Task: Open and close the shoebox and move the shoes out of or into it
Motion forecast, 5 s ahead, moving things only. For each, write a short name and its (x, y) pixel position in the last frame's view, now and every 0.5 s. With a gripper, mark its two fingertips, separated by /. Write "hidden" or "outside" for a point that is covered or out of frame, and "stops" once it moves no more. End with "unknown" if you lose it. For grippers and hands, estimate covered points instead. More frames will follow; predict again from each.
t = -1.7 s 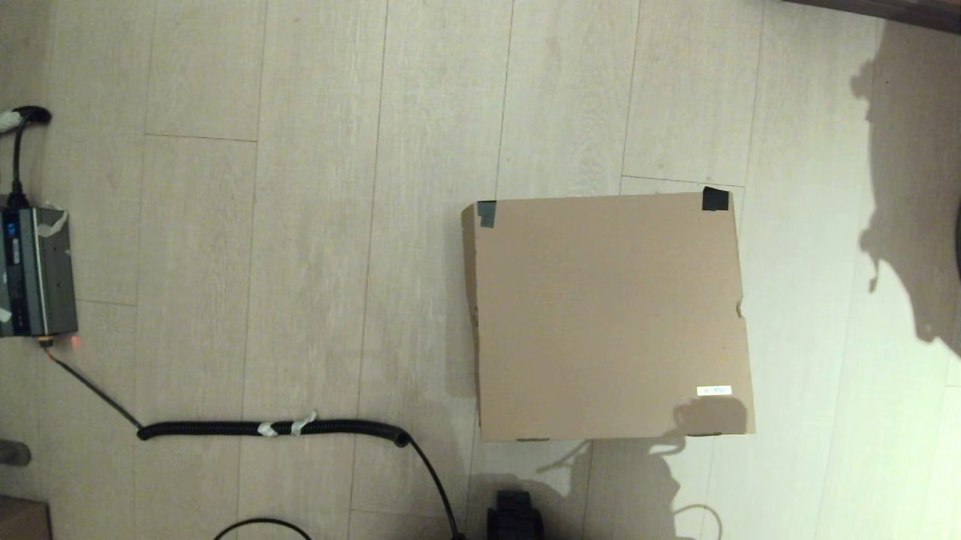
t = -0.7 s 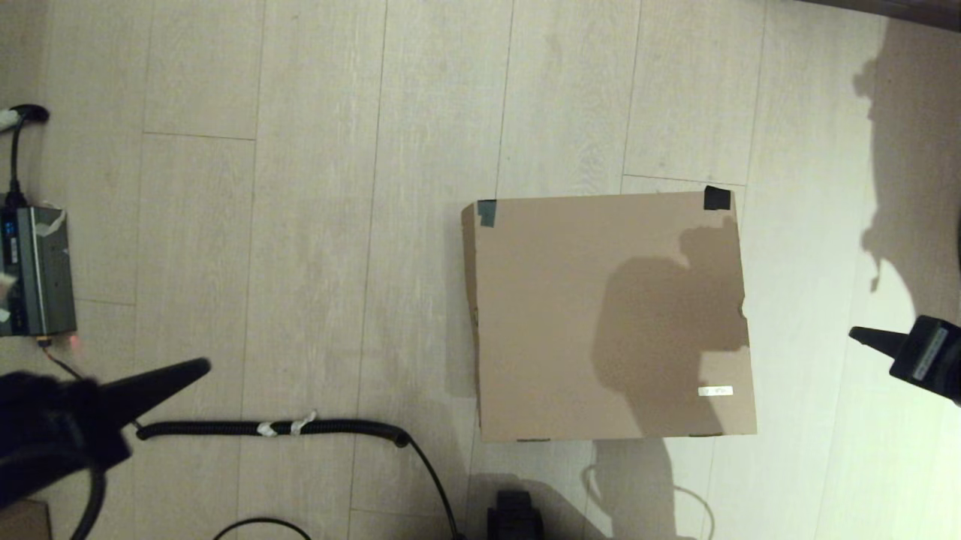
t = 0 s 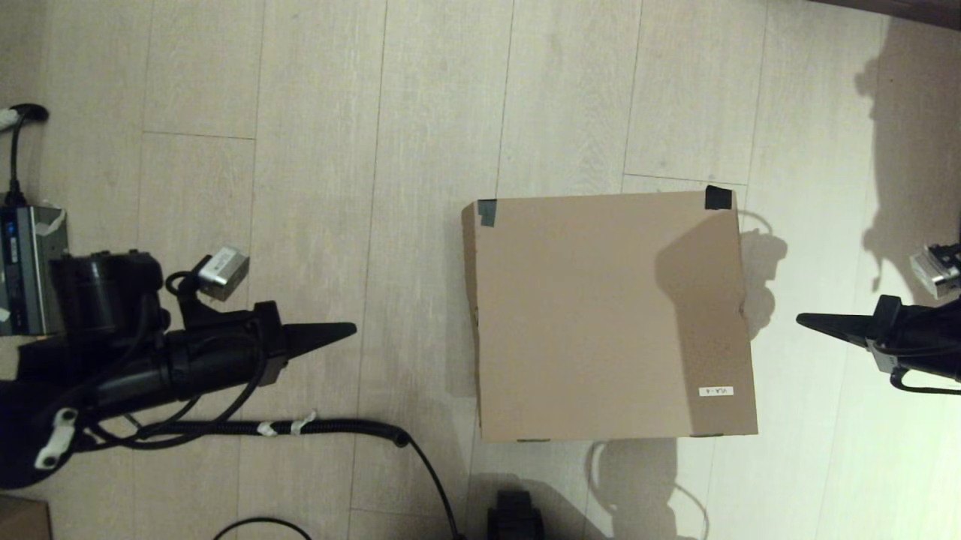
brown cardboard shoebox with hinged lid: (608, 315) (608, 315) (608, 315) (631, 314) (654, 313) (667, 317) (634, 313) (611, 303) (613, 302) (630, 296) (631, 295)
robot's left gripper: (341, 337)/(342, 336) (407, 340)/(408, 340) (437, 337)/(438, 337) (435, 328)/(436, 327) (428, 281)/(428, 279) (422, 218)/(423, 217) (418, 234)/(419, 233) (423, 305)/(425, 303) (457, 307)/(458, 306) (478, 278)/(480, 277) (486, 252)/(488, 251)
robot's right gripper: (799, 318)/(800, 319) (753, 337)/(754, 338) (723, 344)/(724, 345) (742, 327)/(743, 328) (765, 273)/(765, 274) (793, 179)/(793, 182) (799, 148)/(799, 150) (781, 245)/(782, 246) (762, 297)/(764, 298) (762, 311)/(763, 311) (808, 325)/(810, 325)

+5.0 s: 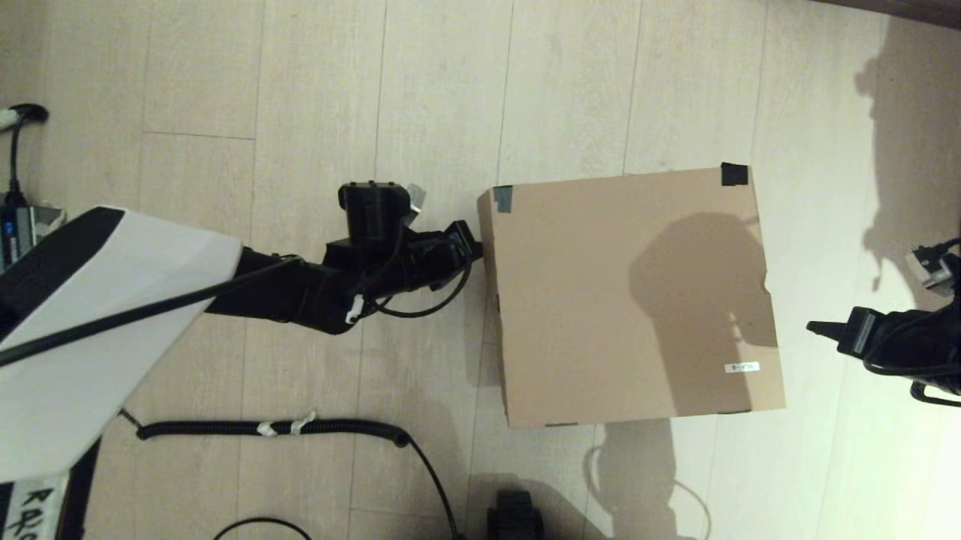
brown cardboard shoebox with hinged lid: (631, 295) (612, 294) (592, 292) (569, 288) (569, 288) (569, 288) (569, 288) (573, 289) (581, 292) (589, 294) (600, 290)
robot's left gripper: (486, 252)/(488, 251) (464, 214)/(465, 213) (413, 248)/(414, 247) (392, 276)/(393, 275) (396, 287)/(398, 286) (409, 277)/(411, 276) (423, 282)/(424, 281) (436, 269)/(437, 267) (440, 260)/(441, 259) (434, 251)/(435, 250) (431, 239)/(432, 237)
robot's right gripper: (808, 325)/(810, 325) (786, 345)/(788, 346) (718, 356)/(719, 357) (711, 357)/(712, 357) (704, 337)/(706, 338) (689, 329)/(690, 330) (687, 326)/(688, 327) (692, 317)/(693, 318) (697, 307)/(697, 308) (710, 290)/(710, 291) (722, 276)/(722, 277)

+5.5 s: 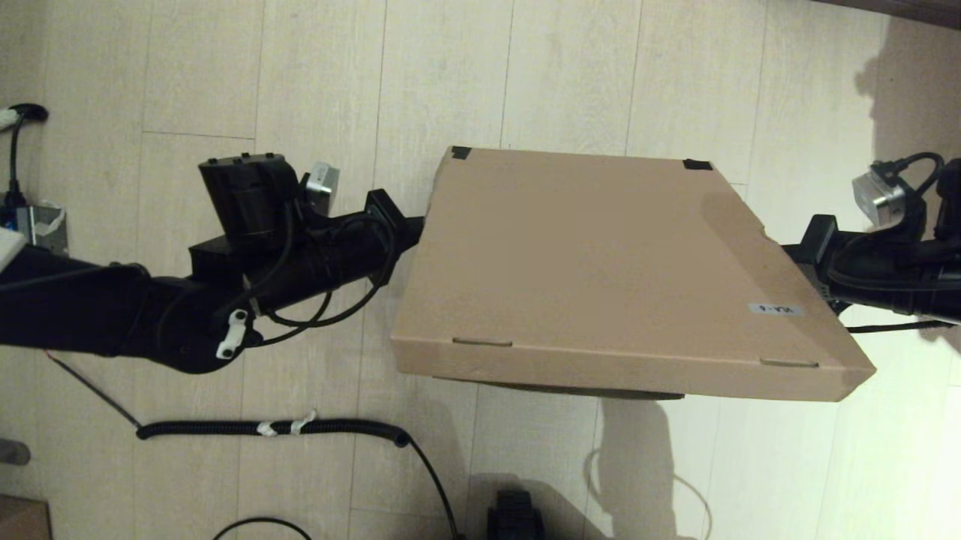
brown cardboard shoebox with hinged lid: (611, 279) (619, 260) (617, 209) (608, 159) (596, 161) (585, 167) (575, 173) stops
white sneaker: hidden hidden (518, 259) (514, 247) (513, 243) stops
robot's left gripper: (433, 230)/(434, 228) (418, 199)/(419, 197) (409, 149)/(410, 146) (422, 122)/(422, 119) (435, 115)/(436, 113) (450, 112)/(450, 110) (424, 125)/(425, 123) (409, 270)/(410, 269) (448, 310)/(449, 309) (432, 280)/(433, 279) (359, 281)/(361, 280)
robot's right gripper: (729, 253)/(730, 254) (734, 232)/(735, 233) (739, 206)/(739, 208) (749, 139)/(749, 142) (739, 123)/(739, 126) (765, 119)/(764, 121) (758, 186)/(758, 188) (727, 260)/(728, 261) (719, 279)/(721, 280) (729, 284)/(731, 285) (741, 282)/(743, 283)

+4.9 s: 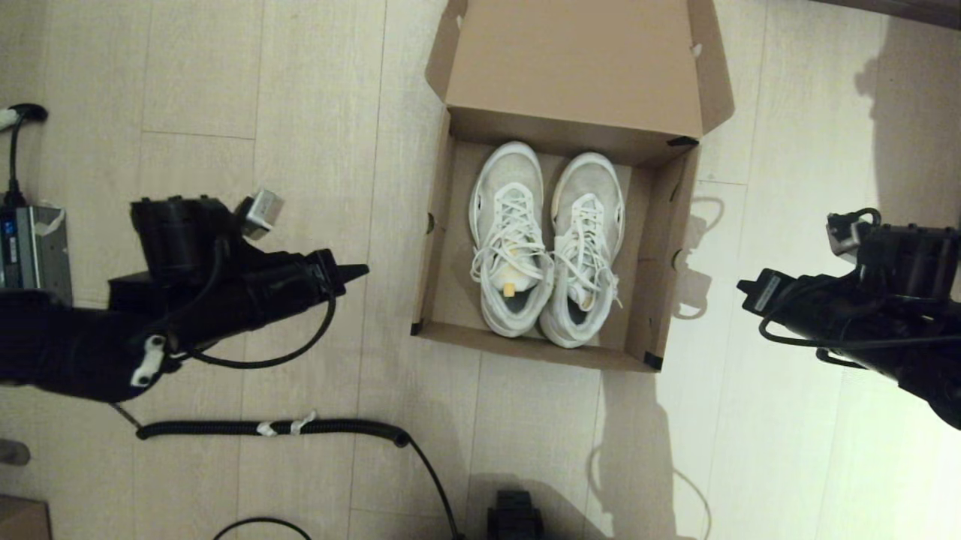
brown cardboard shoebox with hinged lid: (571, 175) (571, 175) (573, 175) (590, 177) (607, 180) (607, 180) (607, 180) (608, 178) (611, 174) (615, 171) (616, 165)
white sneaker: (512, 239) (512, 239) (514, 239) (529, 242) (545, 245) (545, 245) (545, 245) (548, 243) (554, 240) (560, 237) (609, 200)
white sneaker: (584, 249) (584, 249) (587, 249) (603, 250) (619, 252) (619, 252) (619, 252) (621, 250) (627, 247) (633, 243) (693, 211)
robot's left gripper: (356, 275)/(357, 274) (402, 289)/(403, 289) (410, 255)/(412, 255) (449, 241)/(450, 240) (441, 253)/(443, 253) (388, 256)/(390, 256) (376, 257)/(378, 257) (362, 256)/(363, 255) (350, 256)/(352, 255) (340, 251)/(341, 250) (322, 247)/(324, 246)
robot's right gripper: (738, 284)/(740, 284) (753, 277)/(755, 278) (773, 282)/(775, 283) (771, 289)/(774, 289) (755, 267)/(757, 268) (637, 258)/(669, 262) (570, 287)/(629, 285) (547, 300)/(606, 296) (564, 308)/(578, 307) (586, 279)/(601, 278) (618, 251)/(636, 249)

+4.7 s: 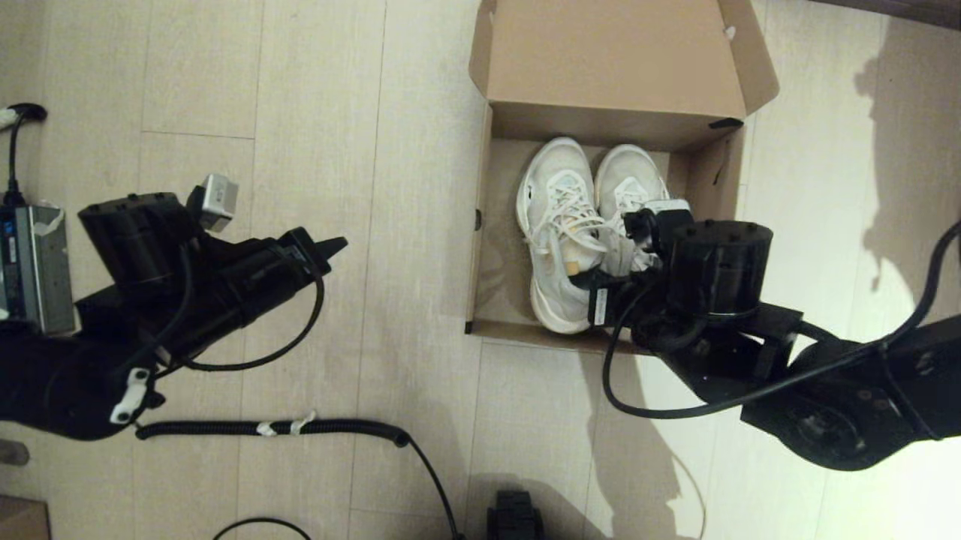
white sneaker: (562, 235) (633, 183) (704, 130) (808, 140) (916, 159) (854, 173) (776, 181) (770, 192) stops
white sneaker: (635, 241) (722, 196) (810, 150) hidden hidden hidden (844, 189) (826, 212) stops
robot's left gripper: (335, 250)/(336, 249) (313, 245)/(314, 244) (284, 261)/(286, 260) (265, 292)/(266, 291) (251, 305)/(253, 304) (251, 306)/(252, 305) (251, 311)/(253, 310) (249, 313)/(251, 312) (249, 303)/(251, 302) (264, 290)/(266, 289) (265, 299)/(267, 298)
robot's right gripper: (596, 273)/(612, 271) (637, 233)/(655, 232) (770, 165)/(791, 167) outside outside (894, 213)/(915, 218) (830, 209)/(847, 211) (820, 219)/(867, 222) (835, 211)/(907, 222) (785, 196)/(861, 215) (814, 197)/(910, 215)

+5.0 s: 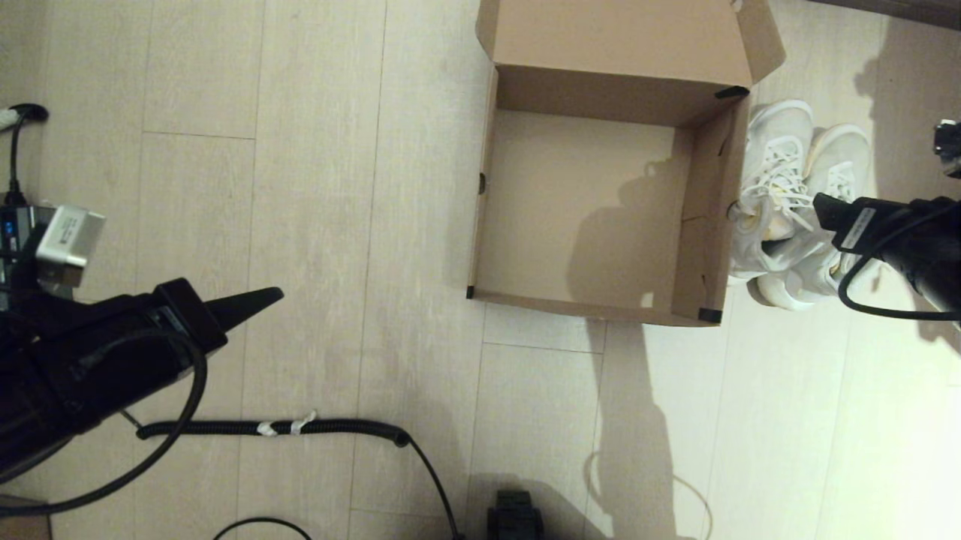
white sneaker: (770, 195) (770, 195) (770, 195) (770, 195) (769, 195) (770, 196) (817, 178) (873, 115) (784, 85) (658, 170) (587, 187)
white sneaker: (821, 218) (821, 218) (821, 218) (821, 218) (820, 216) (820, 217) (891, 200) (949, 154) (881, 135) (748, 205) (665, 207)
robot's left gripper: (265, 299)/(267, 298) (257, 312)/(258, 311) (254, 323)/(255, 322) (263, 324)/(264, 323) (265, 330)/(267, 329) (264, 328)/(266, 327) (237, 393)/(238, 392) (220, 399)/(221, 399) (222, 397)/(223, 396) (223, 378)/(224, 377) (220, 374)/(221, 373)
robot's right gripper: (814, 197)/(910, 215) (755, 177)/(831, 192) (783, 163)/(868, 179) (802, 238)/(887, 253) (783, 239)/(839, 253) (781, 244)/(798, 248) (863, 216)/(885, 222) outside (858, 103)/(878, 115) (714, 182)/(734, 190) (639, 202)/(658, 205)

